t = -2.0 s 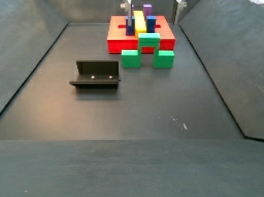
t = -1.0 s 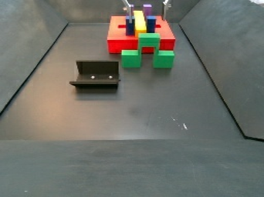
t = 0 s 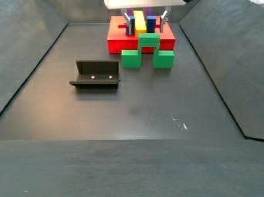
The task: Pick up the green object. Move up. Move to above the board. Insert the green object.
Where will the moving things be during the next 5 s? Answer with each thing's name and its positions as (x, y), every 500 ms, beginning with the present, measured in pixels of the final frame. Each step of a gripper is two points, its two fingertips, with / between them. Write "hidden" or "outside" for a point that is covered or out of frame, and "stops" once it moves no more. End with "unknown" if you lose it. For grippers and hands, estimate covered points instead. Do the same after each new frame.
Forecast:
green arch-shaped block: (148, 52) (148, 52) (148, 52) (148, 52) (148, 52) (148, 51) (146, 50) (145, 43) (146, 25) hidden hidden
gripper: (131, 32)/(159, 31) (133, 37)/(161, 36) (134, 39)/(162, 38) (135, 44)/(162, 43) (142, 44)/(154, 44) (141, 45)/(153, 44) (139, 43)/(151, 43) (138, 37)/(150, 38) (140, 4)/(154, 4) outside outside

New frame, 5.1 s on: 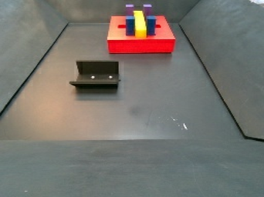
green arch-shaped block: hidden hidden (134, 0) (136, 1) (138, 2) (138, 6) (139, 9) (141, 12) (141, 14) stops
gripper: outside outside outside outside outside outside outside/(144, 0) (135, 3)/(145, 3) (136, 4)/(146, 5) stops

